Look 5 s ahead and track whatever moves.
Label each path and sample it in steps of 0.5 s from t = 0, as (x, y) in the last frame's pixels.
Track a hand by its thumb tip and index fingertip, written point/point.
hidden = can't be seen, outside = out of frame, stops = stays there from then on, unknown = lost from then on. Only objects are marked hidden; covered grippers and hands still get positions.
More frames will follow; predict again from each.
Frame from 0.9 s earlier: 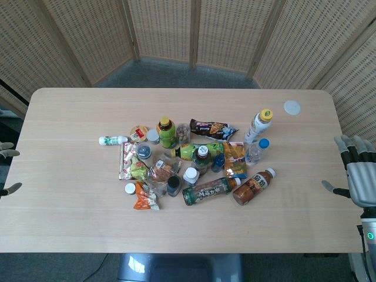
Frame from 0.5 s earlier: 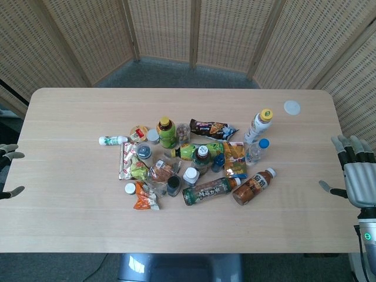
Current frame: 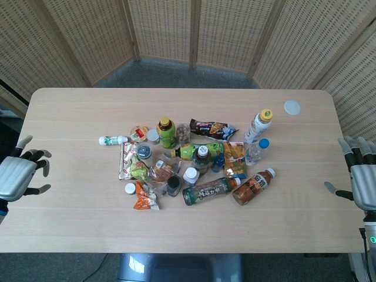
small white-capped bottle: (130, 189) (130, 189) (130, 189) (130, 189) (130, 189) (130, 189) (130, 189) (130, 189) (130, 190) (130, 193) (129, 197)
silver foil snack pack: (128, 161) (128, 161) (128, 161) (128, 161) (128, 161) (128, 161) (128, 161) (128, 161) (127, 161) (126, 164) (123, 169)
left robot hand: (51, 186)/(45, 176) (85, 182)/(82, 169) (99, 186)/(97, 172) (108, 190)/(108, 176) (111, 199)/(114, 180) (115, 199)/(118, 179) (125, 200)/(128, 180) (127, 201)/(130, 182) (129, 201)/(133, 183) (130, 204)/(135, 186) (130, 206)/(136, 190)
right robot hand: (324, 182)/(340, 139) (335, 185)/(354, 141) (338, 185)/(358, 141) (341, 186)/(363, 141) (345, 186)/(368, 142) (348, 187)/(371, 143) (355, 189)/(375, 145) (360, 190)/(375, 147) (362, 191)/(375, 148) stops

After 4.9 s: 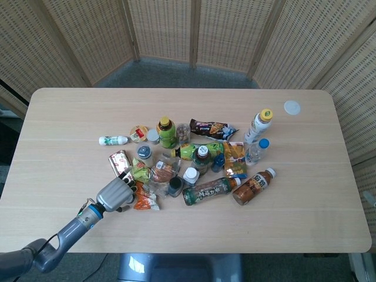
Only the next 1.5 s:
small white-capped bottle: (129, 197) (128, 198) (124, 193) (120, 177)
left robot hand: (130, 207)/(136, 190) (129, 203)/(135, 191) (125, 198)/(132, 186) (118, 183)/(124, 169)
right robot hand: (363, 192)/(375, 148) (364, 192)/(375, 148) (362, 191)/(375, 148) (355, 191)/(375, 147)

